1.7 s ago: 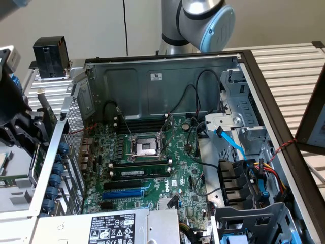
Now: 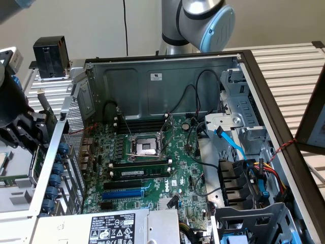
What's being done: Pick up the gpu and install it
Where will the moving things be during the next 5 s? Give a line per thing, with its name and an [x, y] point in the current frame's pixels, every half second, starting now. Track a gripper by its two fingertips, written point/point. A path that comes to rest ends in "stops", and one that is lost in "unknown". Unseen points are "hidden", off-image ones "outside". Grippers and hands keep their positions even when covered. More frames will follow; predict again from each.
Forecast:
green graphics card: [43, 145] [43, 145] [43, 146] [43, 146] [43, 146] [42, 146] [41, 144] [40, 140] [39, 138] [37, 136] [36, 134]
black robot gripper: [34, 155]/[46, 152] [34, 155]/[46, 152] [35, 155]/[46, 152] [37, 155]/[45, 153] [38, 154]/[45, 153] [37, 154]/[44, 152] [36, 151]/[43, 150] [35, 148]/[42, 146] [33, 145]/[41, 143] [31, 142]/[40, 141] [30, 139]/[39, 138]

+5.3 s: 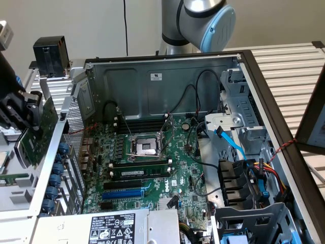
green graphics card: [35, 132] [36, 141] [36, 144] stops
black robot gripper: [28, 137]/[38, 136] [27, 140]/[37, 139] [26, 142]/[36, 141] [24, 143]/[34, 142] [22, 145]/[34, 143] [19, 146]/[34, 145] [20, 147]/[36, 146] [21, 149]/[36, 148] [21, 152]/[37, 150] stops

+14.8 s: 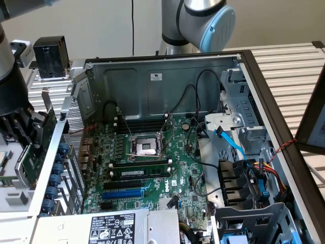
green graphics card: [36, 146] [36, 146] [35, 143] [31, 134] [28, 126] [25, 117] [22, 109] [19, 100] [18, 91] [18, 83] [18, 74]
black robot gripper: [31, 156]/[39, 155] [31, 156]/[39, 155] [30, 153]/[38, 151] [26, 144]/[34, 143] [22, 135]/[30, 134] [18, 126]/[26, 125] [14, 118]/[22, 116] [11, 109]/[19, 107] [9, 101]/[18, 99] [9, 93]/[18, 91] [8, 84]/[17, 82]

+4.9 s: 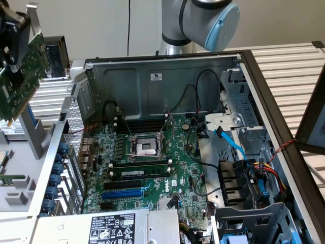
green graphics card: [18, 76] [18, 66] [19, 55] [21, 41] [25, 31] [32, 28] [41, 24] [58, 24] [75, 24] [92, 23] [108, 23]
black robot gripper: [8, 86]/[17, 84] [8, 76]/[18, 74] [9, 63]/[19, 61] [11, 48]/[20, 46] [15, 38]/[25, 35] [25, 33]/[35, 31] [36, 28]/[46, 27] [54, 27]/[63, 26] [71, 26]/[81, 25] [89, 25]/[98, 24] [105, 24]/[115, 23]

